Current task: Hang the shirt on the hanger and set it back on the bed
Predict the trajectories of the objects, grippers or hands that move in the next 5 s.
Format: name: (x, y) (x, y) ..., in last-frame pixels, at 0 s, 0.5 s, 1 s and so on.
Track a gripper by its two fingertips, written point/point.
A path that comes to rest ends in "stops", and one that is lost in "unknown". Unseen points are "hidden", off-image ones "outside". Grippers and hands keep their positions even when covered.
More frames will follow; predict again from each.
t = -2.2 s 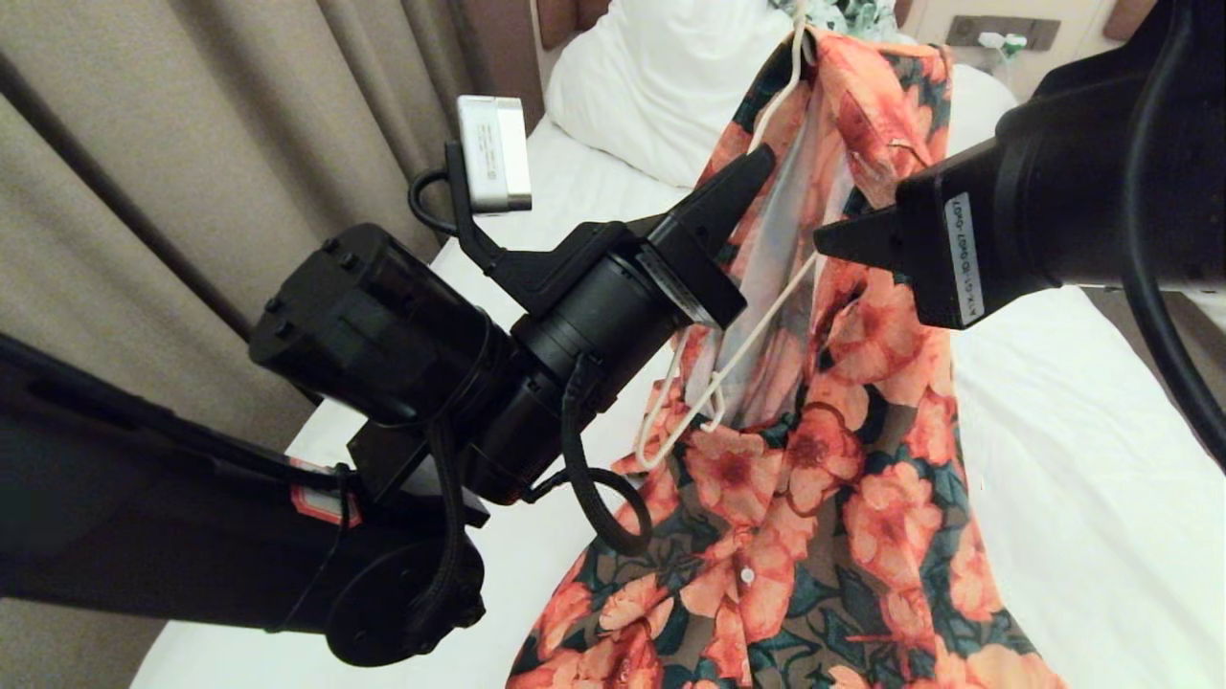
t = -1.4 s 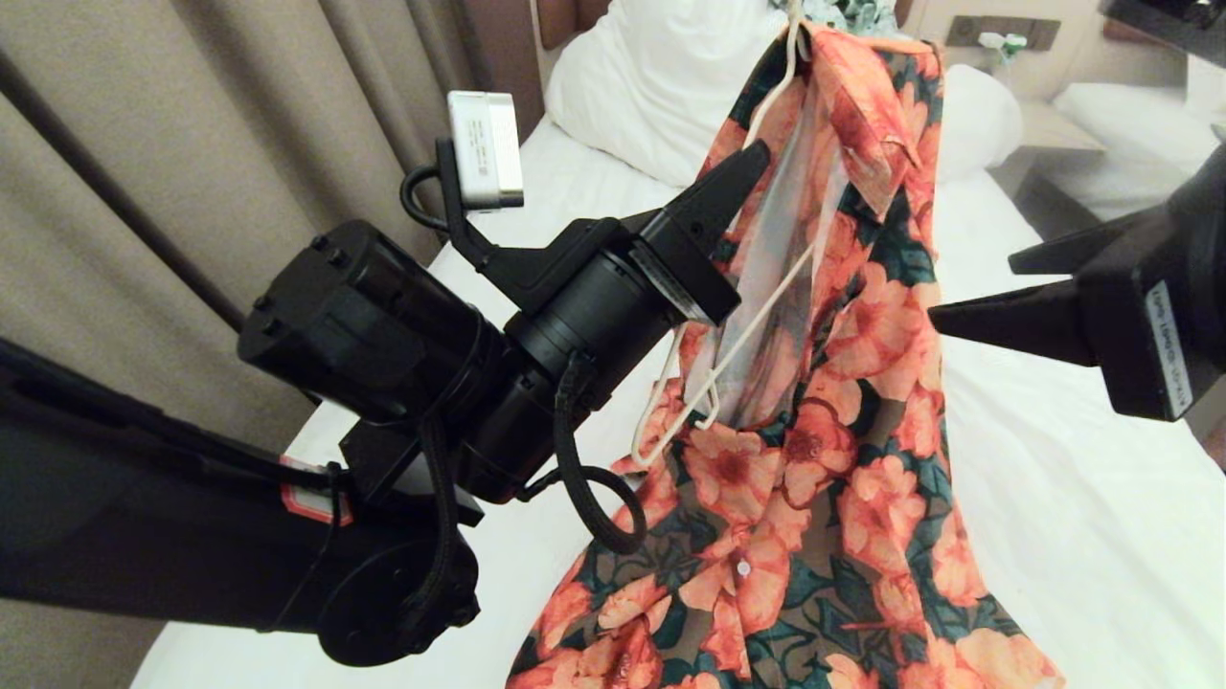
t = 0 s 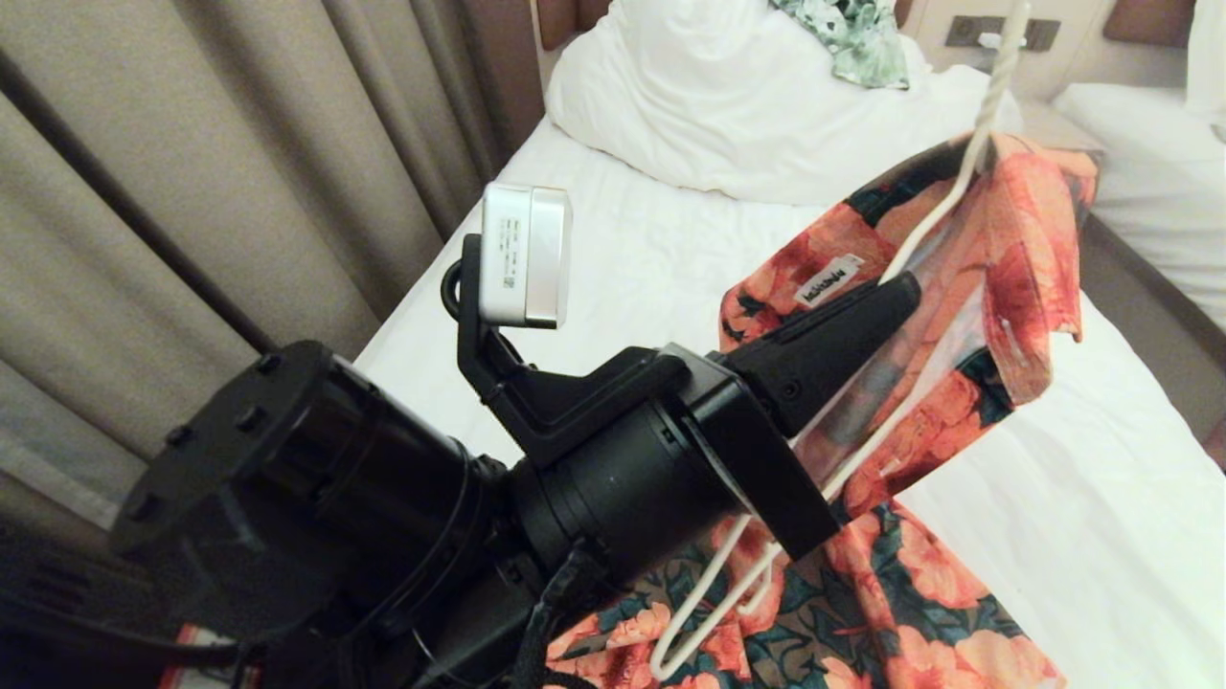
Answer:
orange floral shirt: (854, 494) (875, 515) (896, 536) (889, 532) (887, 524) (888, 524) (900, 517) (888, 514) (876, 512) (846, 503) (804, 490)
cream wire hanger: (904, 356) (934, 390) (964, 425) (951, 421) (943, 406) (917, 400) (877, 375) (873, 337) (868, 299) (825, 248) (756, 190)
robot's left gripper: (896, 290)/(902, 290) (939, 365)/(945, 366) (946, 401)/(952, 403) (947, 395)/(953, 396) (943, 375)/(949, 376) (913, 356)/(918, 357) (850, 280)/(852, 280) (798, 320)/(800, 321) (736, 301)/(787, 307) (713, 301)/(754, 304) (678, 261)/(680, 260)
robot's right gripper: outside outside outside (1057, 319)/(1075, 191) (959, 357)/(976, 224) (954, 325)/(959, 265) (934, 312)/(935, 296) (899, 311)/(899, 306) (897, 310)/(898, 305) (867, 295)/(868, 292) (770, 223)/(772, 220)

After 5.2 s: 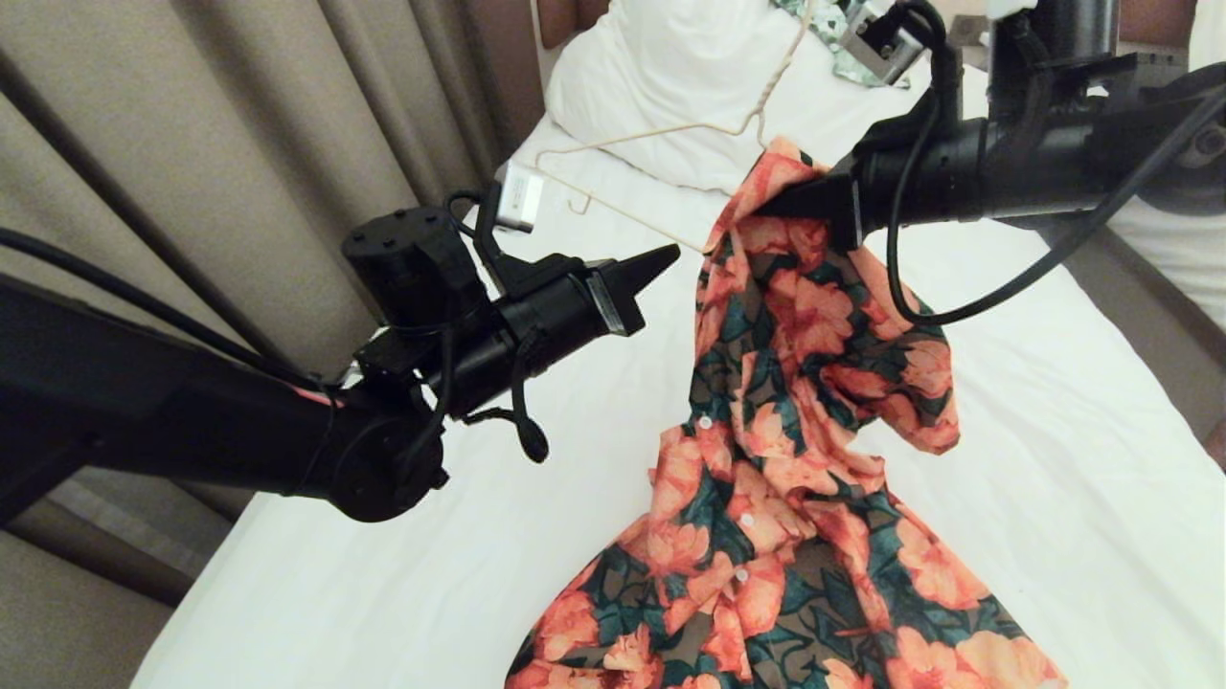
orange floral shirt: (787, 484) (800, 483) (825, 522) (832, 553) (845, 571) (852, 587) stops
cream wire hanger: (728, 167) (776, 181) (858, 292) (902, 364) (923, 401) (939, 427) (938, 438) (932, 443) (930, 437) (932, 430) (936, 424)
robot's left gripper: (673, 252)/(674, 252) (683, 260)/(685, 260) (700, 283)/(702, 283) (741, 336)/(742, 336) (767, 377)/(769, 377) (792, 414)/(793, 414) (808, 445)/(810, 446) (758, 417)/(760, 418) (773, 432)/(778, 435) (763, 414)/(814, 448) (757, 427)/(824, 472)
robot's right gripper: (737, 191)/(740, 189) (789, 206)/(791, 204) (876, 312)/(878, 310) (928, 392)/(930, 390) (966, 451)/(967, 449) (978, 500)/(979, 498) (972, 524)/(974, 522) (967, 528)/(969, 526) (963, 516)/(965, 514) (964, 503)/(966, 500) (972, 496)/(975, 494)

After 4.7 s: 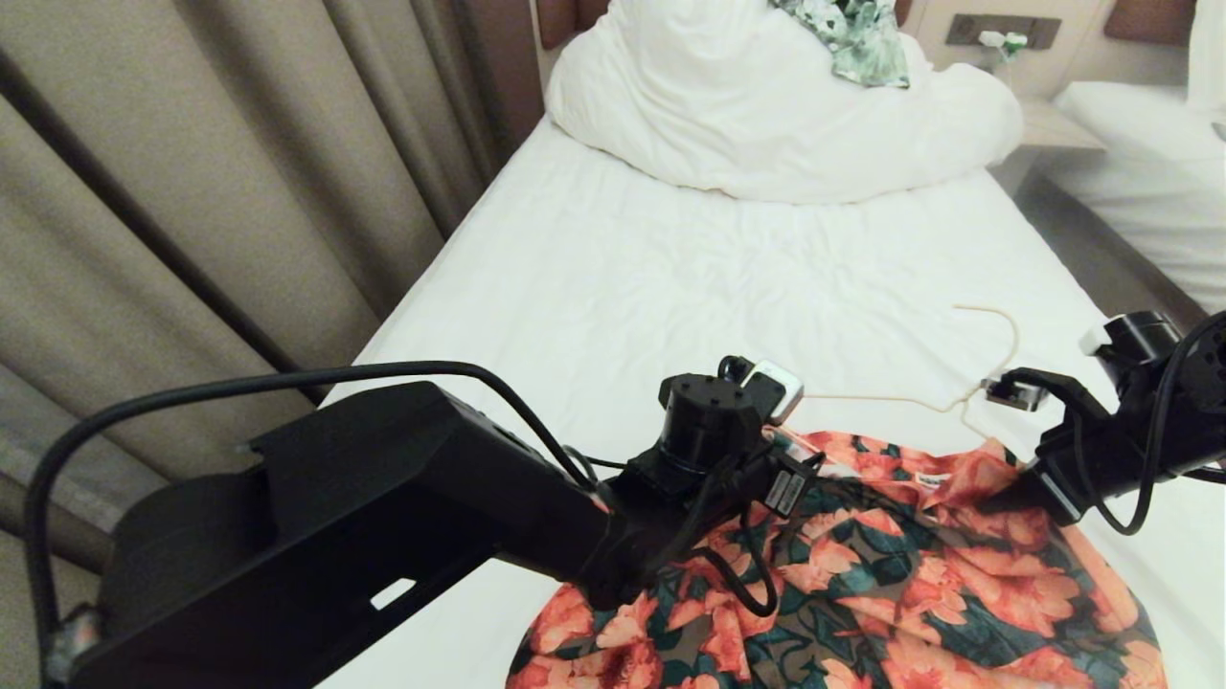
orange floral shirt: (849, 590) (849, 587) (849, 586) (849, 577) (852, 556) (854, 538) (850, 523) (842, 508) (837, 505) (833, 501) (832, 488)
cream wire hanger: (935, 427) (937, 423) (935, 420) (930, 401) (937, 361) (948, 333) (949, 324) (933, 329) (923, 317) (912, 305) (893, 294)
robot's left gripper: (761, 418)/(820, 457) (757, 425)/(827, 472) (768, 429)/(818, 461) (795, 441)/(796, 442) (808, 421)/(810, 422) (762, 401)/(763, 402) (698, 342)/(699, 342) (673, 300)/(675, 301) (685, 277)/(686, 278) (762, 257)/(764, 258) (874, 233)/(876, 234)
robot's right gripper: (969, 500)/(971, 498) (973, 496)/(975, 494) (972, 494)/(974, 492) (965, 470)/(967, 467) (956, 405)/(958, 403) (978, 364)/(980, 361) (981, 382)/(982, 379) (969, 386)/(970, 382) (971, 376)/(972, 372) (944, 357)/(945, 353) (924, 341)/(925, 337)

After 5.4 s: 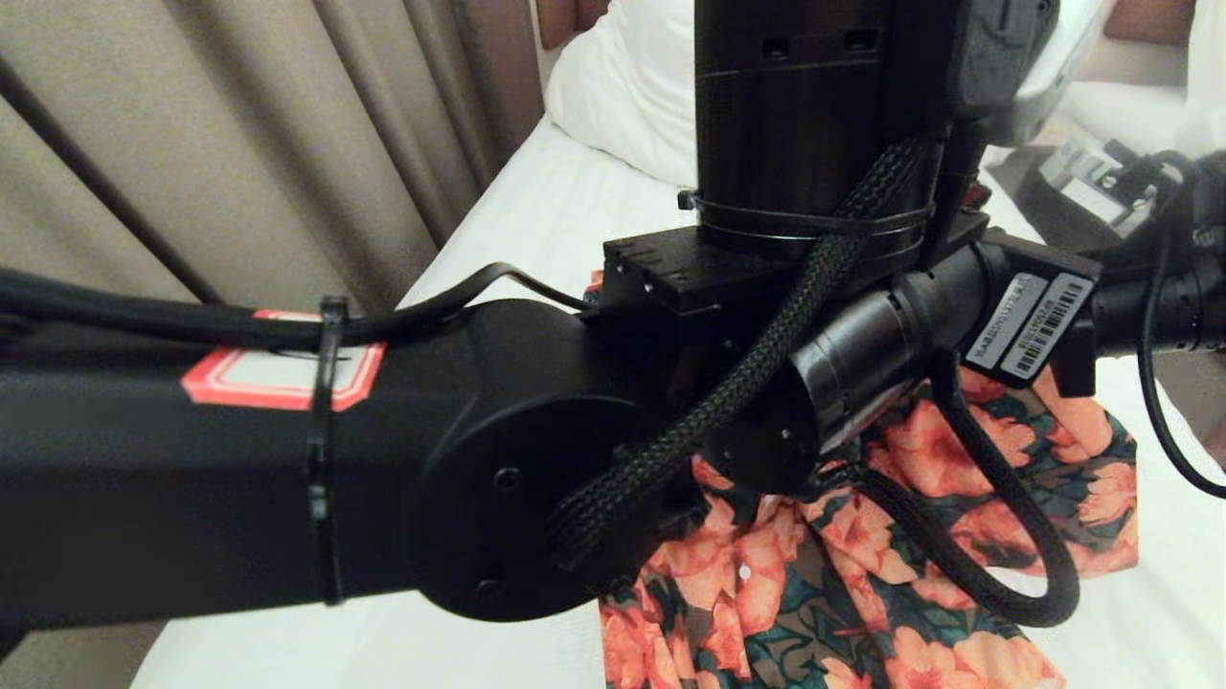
orange floral shirt: (831, 478) (816, 471) (810, 466) (809, 464) (810, 467) (810, 465) (810, 464) (805, 466) (795, 473) (785, 479) (778, 483)
cream wire hanger: (877, 285) (858, 264) (851, 261) (855, 258) (859, 264) (862, 267) (866, 269) (851, 270) (815, 269) (780, 268) (757, 276)
robot's left gripper: (980, 239)/(983, 240) (1065, 325)/(1068, 327) (1051, 326)/(1082, 342) (1006, 250)/(1148, 316) (1005, 211)/(1208, 301) (1004, 311)/(1185, 447) (938, 361)/(1056, 508) (907, 364)/(1025, 505) (880, 347)/(973, 411) (809, 240)/(812, 241) (741, 184)/(818, 198)
robot's right gripper: (895, 328)/(895, 325) (875, 307)/(875, 304) (873, 311)/(874, 308) (873, 315)/(874, 312) (877, 323)/(877, 320) (887, 324)/(887, 321) (895, 329)/(895, 326) (901, 326)/(901, 322) (887, 308)/(887, 305) (809, 307)/(809, 304) (773, 322)/(774, 319)

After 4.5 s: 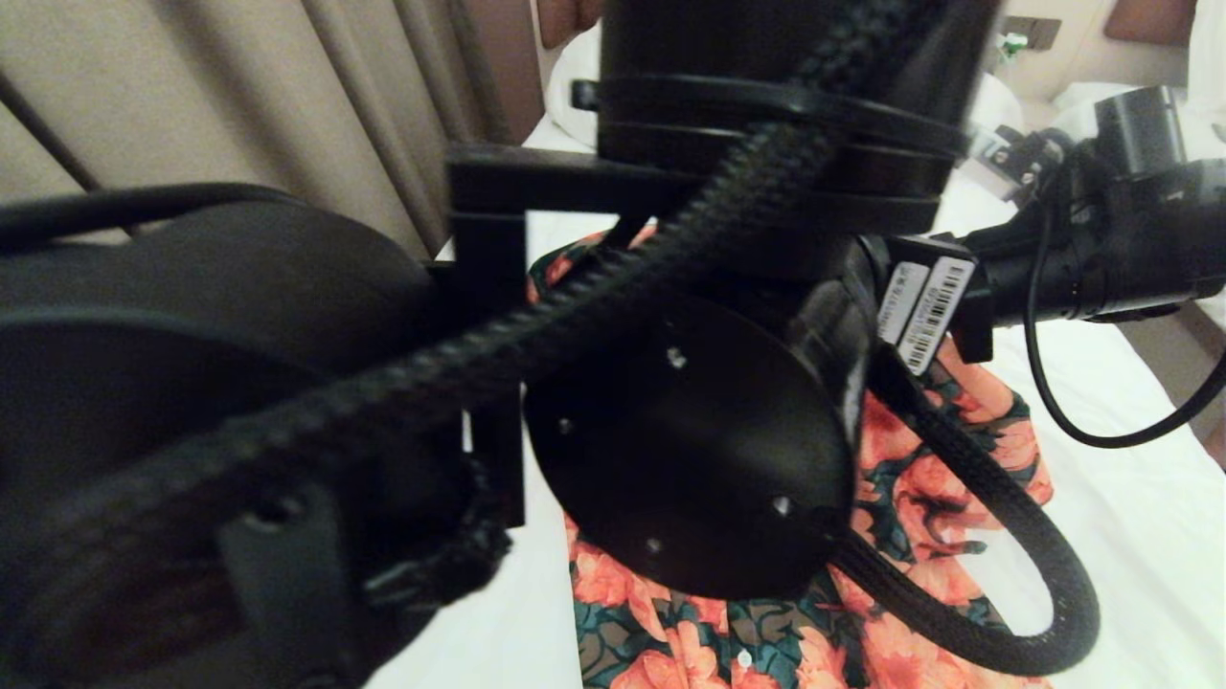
cream wire hanger: (782, 268) (758, 275) (735, 282) (729, 286) (728, 288) (733, 288) (737, 290) (747, 292) (761, 293) (781, 292) (795, 287)
robot's left gripper: (815, 246)/(818, 247) (742, 186)/(813, 198) (749, 178)/(878, 205) (730, 214)/(862, 245) (730, 190)/(832, 216) (779, 194)/(784, 195) (780, 192)/(785, 194) (776, 189)/(781, 191) (778, 184)/(783, 185) (776, 183)/(781, 185) (781, 171)/(786, 172)
robot's right gripper: (814, 307)/(814, 304) (775, 321)/(775, 318) (769, 328)/(769, 325) (771, 339)/(771, 335) (773, 335)/(773, 332) (774, 332)/(774, 328) (782, 329)/(781, 326) (790, 336)/(786, 312) (801, 346)/(792, 289) (851, 361)/(842, 295) (918, 358)/(910, 289)

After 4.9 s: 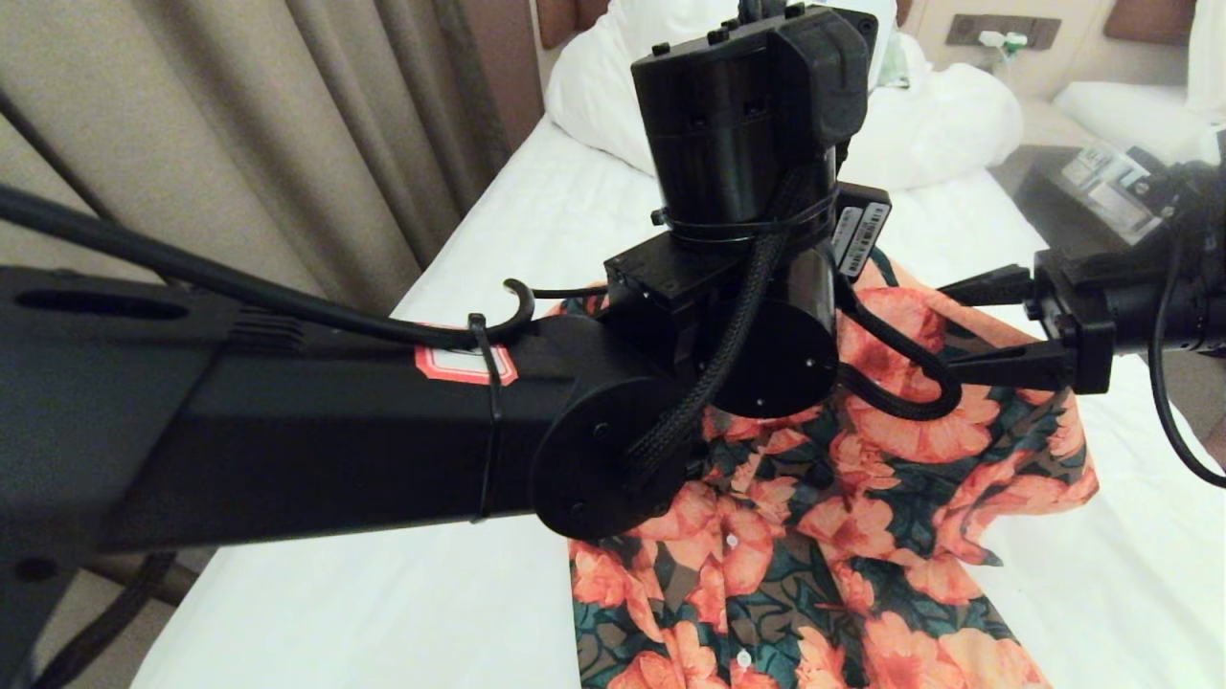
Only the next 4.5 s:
orange floral shirt: (795, 482) (793, 482) (785, 477) (777, 476) (772, 469) (765, 447) (758, 426) (751, 412) stops
cream wire hanger: (795, 287) (796, 287) (782, 279) (774, 275) (770, 268) (754, 235) (739, 202) (726, 180) stops
robot's left gripper: (780, 171)/(785, 172) (775, 179)/(779, 180) (760, 170)/(765, 171) (755, 169)/(759, 169) (753, 162)/(757, 163) (738, 116)/(743, 117) (710, 82)/(715, 83) (699, 69)/(704, 70) stops
robot's right gripper: (912, 362)/(903, 292) (959, 299)/(952, 246) (986, 233)/(985, 225) (999, 229)/(999, 229) (1005, 219)/(1005, 219) (1016, 196)/(1016, 196) (1021, 182)/(1021, 182) (1026, 195)/(1026, 195) (1056, 220)/(1056, 220) (1045, 318)/(1067, 296)

